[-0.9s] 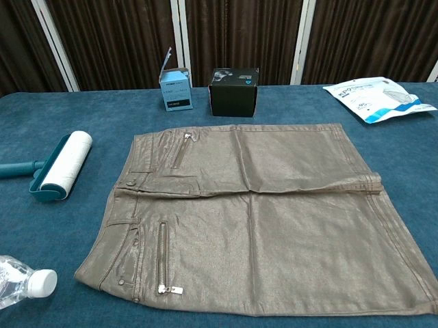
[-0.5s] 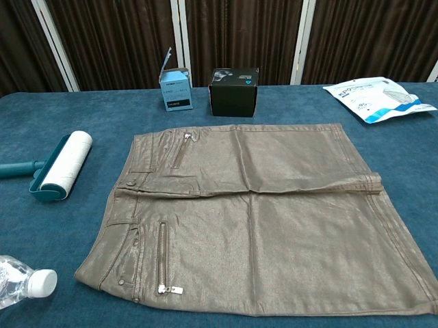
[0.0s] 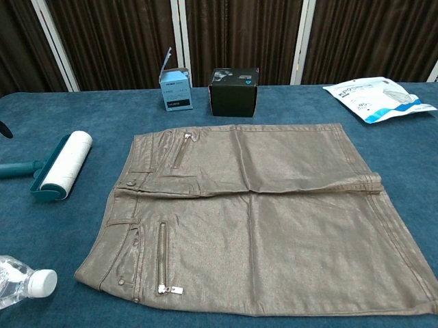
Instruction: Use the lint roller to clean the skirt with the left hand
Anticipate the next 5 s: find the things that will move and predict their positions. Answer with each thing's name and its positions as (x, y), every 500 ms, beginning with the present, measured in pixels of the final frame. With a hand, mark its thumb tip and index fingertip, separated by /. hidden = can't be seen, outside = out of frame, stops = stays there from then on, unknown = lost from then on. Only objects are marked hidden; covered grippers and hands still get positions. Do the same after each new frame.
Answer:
teal lint roller with white roll: (53, 167) (53, 167) (55, 165) (77, 141) (145, 145) (177, 155) (219, 168) (267, 183) (235, 174) (173, 160) (140, 152)
left five-fingered robot hand: (0, 171)/(12, 137) (26, 183)/(41, 157) (31, 174)/(39, 159) (51, 148)/(60, 135) (118, 140)/(129, 130) (151, 145)/(163, 134) (192, 154)/(204, 143) (237, 169)/(252, 158) (207, 161)/(221, 150) (144, 151)/(158, 140) (112, 142)/(127, 132)

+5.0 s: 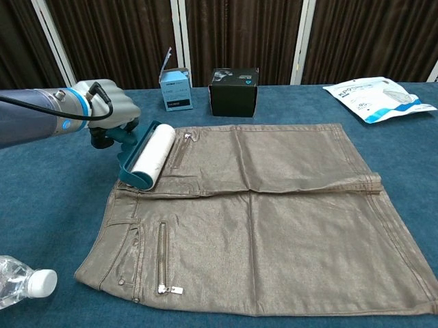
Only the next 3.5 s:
teal lint roller with white roll: (140, 152) (191, 163) (255, 183) (231, 174) (149, 156) (91, 150) (61, 165) (60, 166)
left five-fingered robot hand: (112, 142)/(127, 132) (162, 156)/(177, 146) (222, 173)/(238, 163) (200, 164)/(216, 153) (118, 146)/(134, 138) (59, 143)/(75, 133) (18, 161)/(66, 124) outside

